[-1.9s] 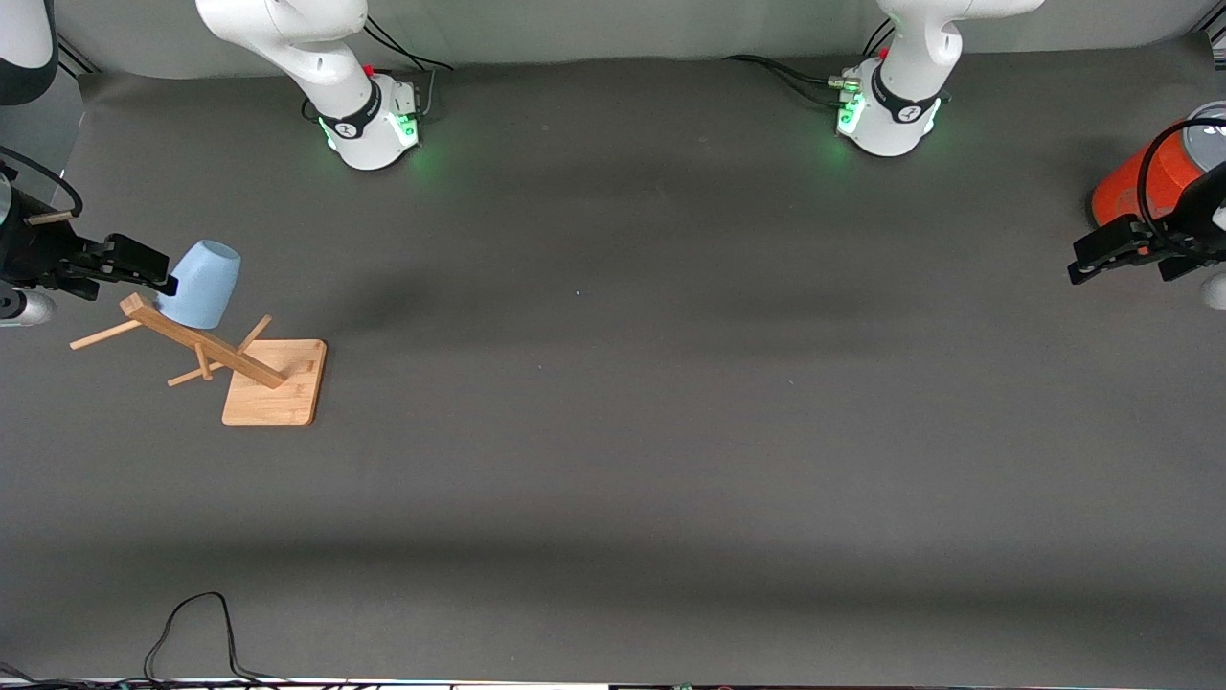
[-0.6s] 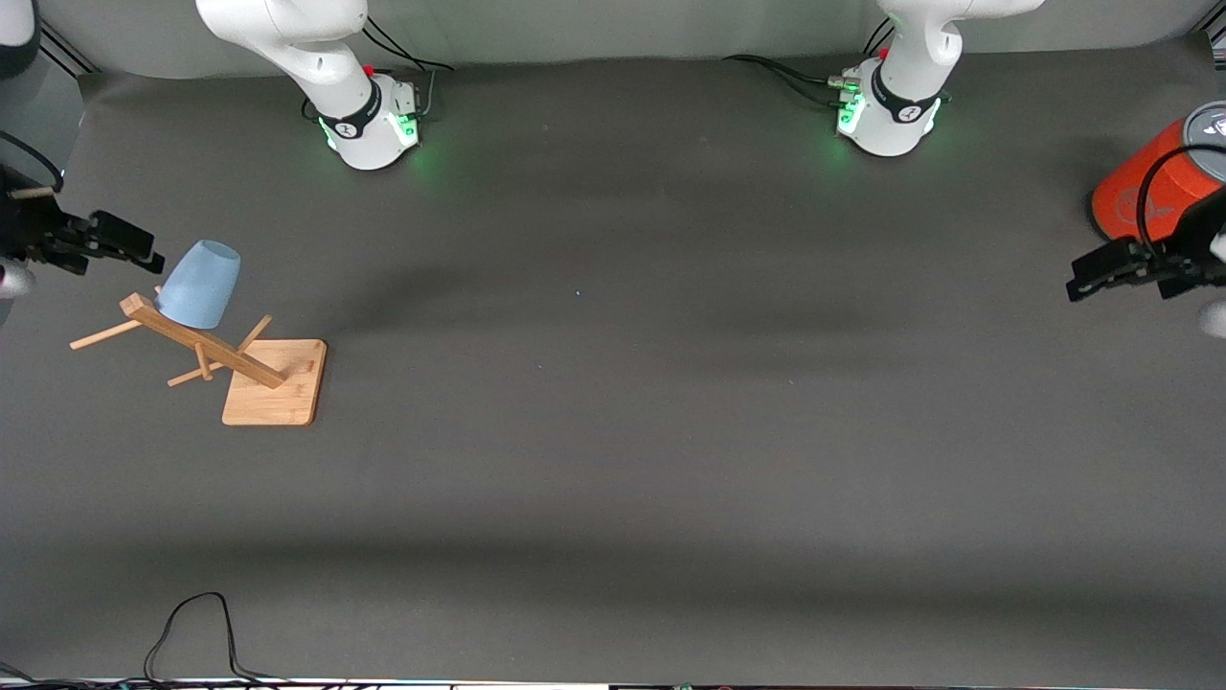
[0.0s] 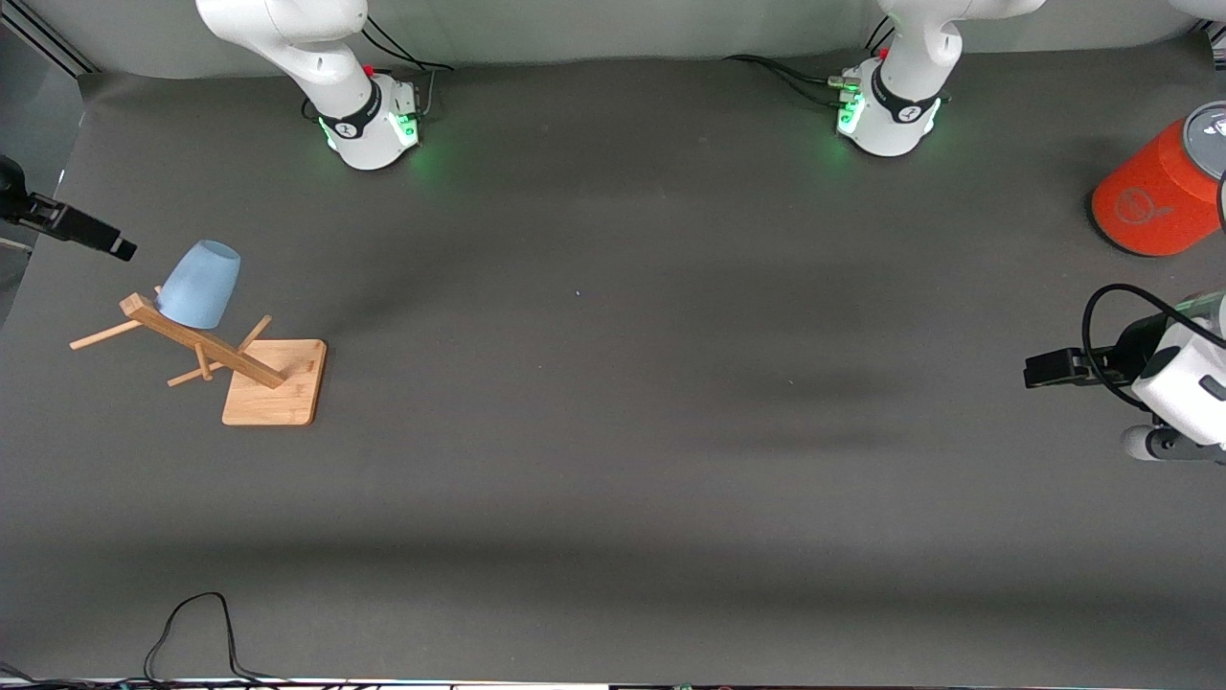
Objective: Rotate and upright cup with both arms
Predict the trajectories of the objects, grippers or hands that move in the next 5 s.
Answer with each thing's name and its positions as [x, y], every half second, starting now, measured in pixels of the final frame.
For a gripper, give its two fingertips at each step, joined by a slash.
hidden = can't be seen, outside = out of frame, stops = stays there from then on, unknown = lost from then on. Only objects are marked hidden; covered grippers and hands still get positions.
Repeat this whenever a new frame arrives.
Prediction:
light blue cup: [199, 284] [199, 284] [199, 284] [199, 284] [197, 283] [190, 263] [321, 256] [453, 248] [572, 253] [655, 288] [657, 300]
robot's right gripper: [72, 234]/[130, 253] [104, 232]/[144, 272] [176, 259]/[207, 295] [191, 271]/[220, 305] [195, 276]/[220, 305] [187, 255]/[215, 286] [237, 205]/[265, 240] [403, 199]/[425, 241] [582, 239]/[594, 283] [646, 270]/[651, 311] [653, 291]/[653, 328]

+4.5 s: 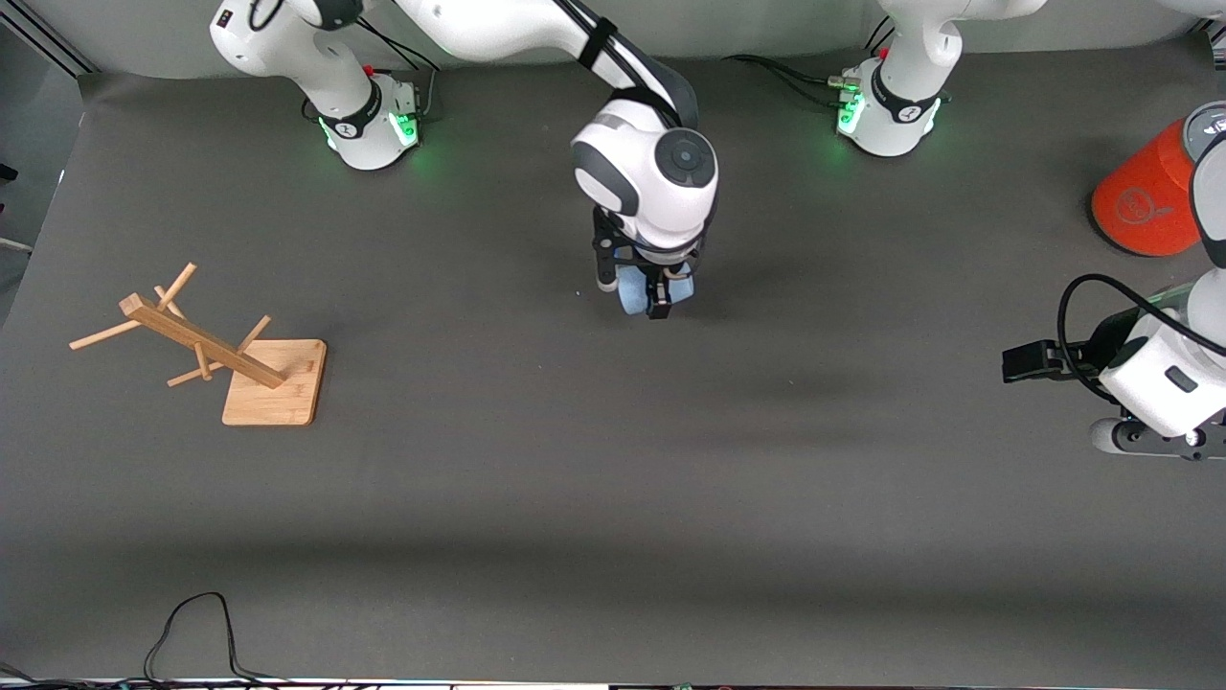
light blue cup: [655, 288] [657, 299] [659, 311] [661, 323] [661, 336] [662, 351] [665, 369] [667, 379] stops
robot's left gripper: [1008, 375]/[1089, 379] [1008, 375]/[1088, 378] [1008, 375]/[1088, 378] [1008, 375]/[1089, 378] [1009, 375]/[1090, 378] [1003, 373]/[1083, 376] [893, 351]/[971, 347] [714, 305]/[785, 290] [597, 293]/[656, 279] [579, 318]/[631, 311] [612, 371]/[660, 381]
robot's right gripper: [645, 270]/[650, 310] [654, 290]/[654, 327] [652, 301]/[651, 337] [660, 301]/[658, 344] [633, 254]/[635, 308] [464, 233]/[488, 293] [267, 238]/[318, 283] [144, 258]/[209, 279] [104, 282]/[177, 282] [90, 278]/[164, 277] [92, 279]/[166, 278]

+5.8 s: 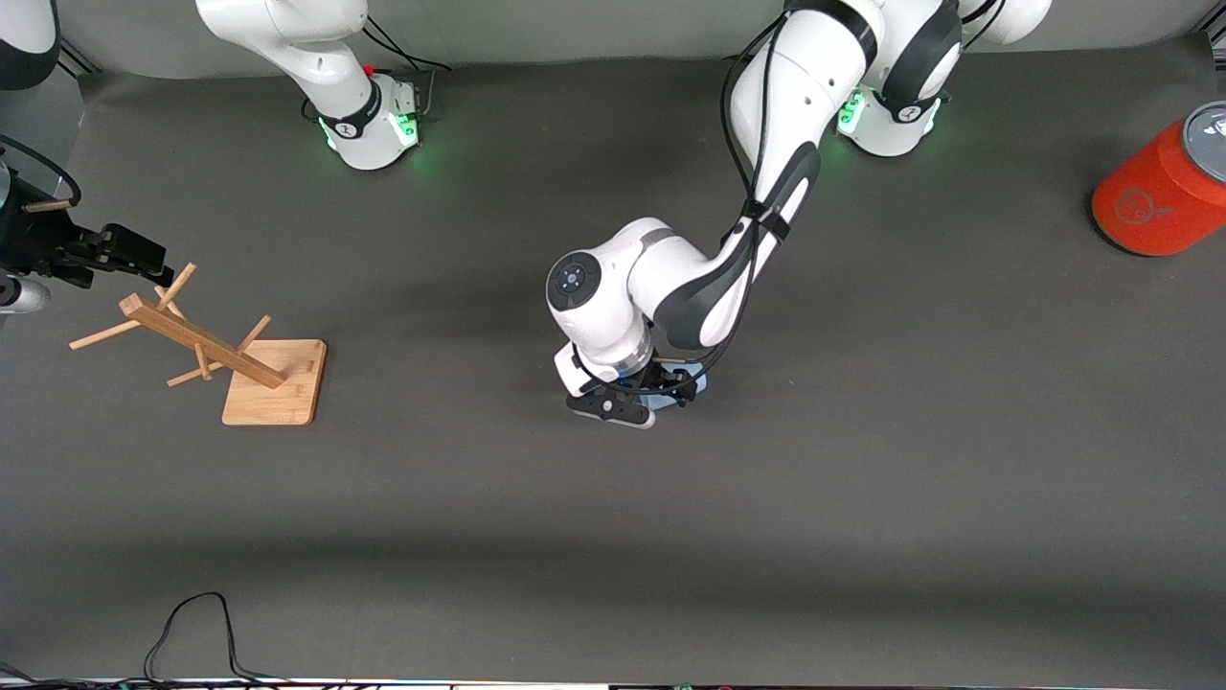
light blue cup: [672, 383] [672, 382] [672, 382] [670, 387] hidden hidden hidden [678, 381] [671, 373] [664, 365] [660, 358]
robot's left gripper: [630, 390]/[679, 400] [633, 393]/[678, 403] [652, 401]/[667, 404] [672, 413]/[678, 415] [694, 434]/[699, 436] [705, 410]/[712, 411] [696, 398]/[702, 399] [700, 390]/[706, 390] [694, 381]/[700, 381] [684, 373]/[689, 373] [673, 357]/[679, 357]

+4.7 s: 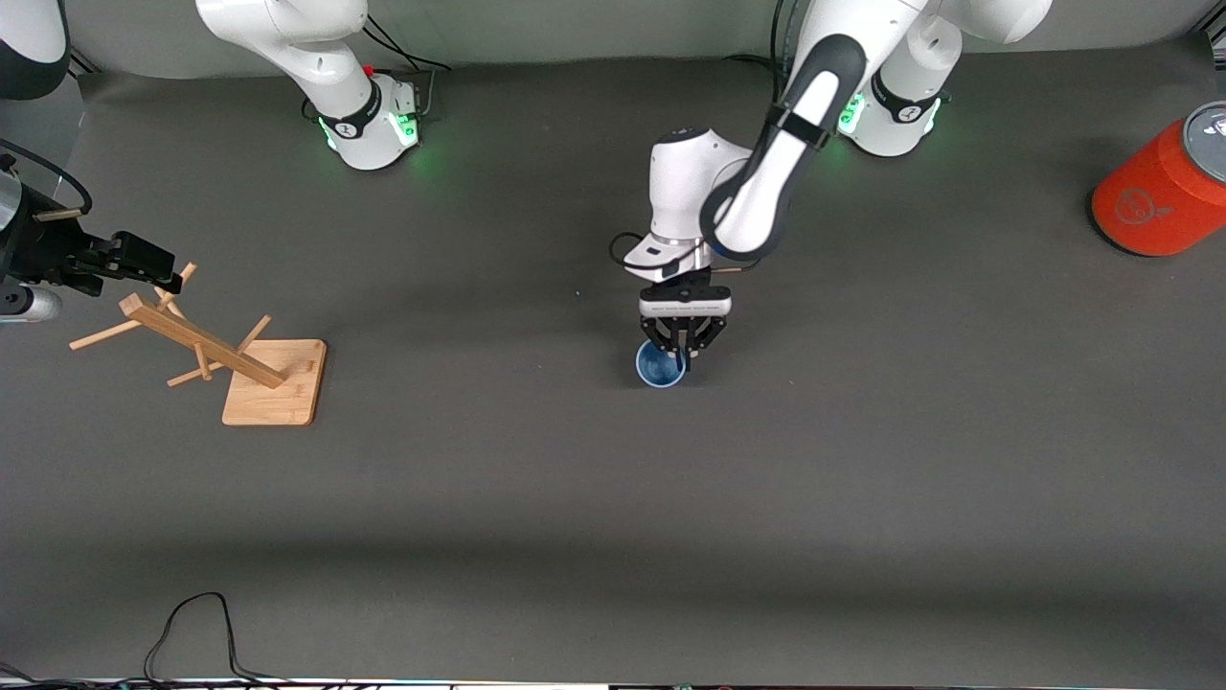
robot's left gripper: [678, 367]/[683, 367] [671, 356]/[676, 356] [662, 357]/[688, 356] [651, 360]/[705, 359] [665, 376]/[723, 375] [692, 383]/[759, 383] [811, 386]/[885, 390] [889, 359]/[967, 362] [980, 319]/[1058, 320] [1049, 271]/[1125, 268] [1076, 249]/[1157, 245]

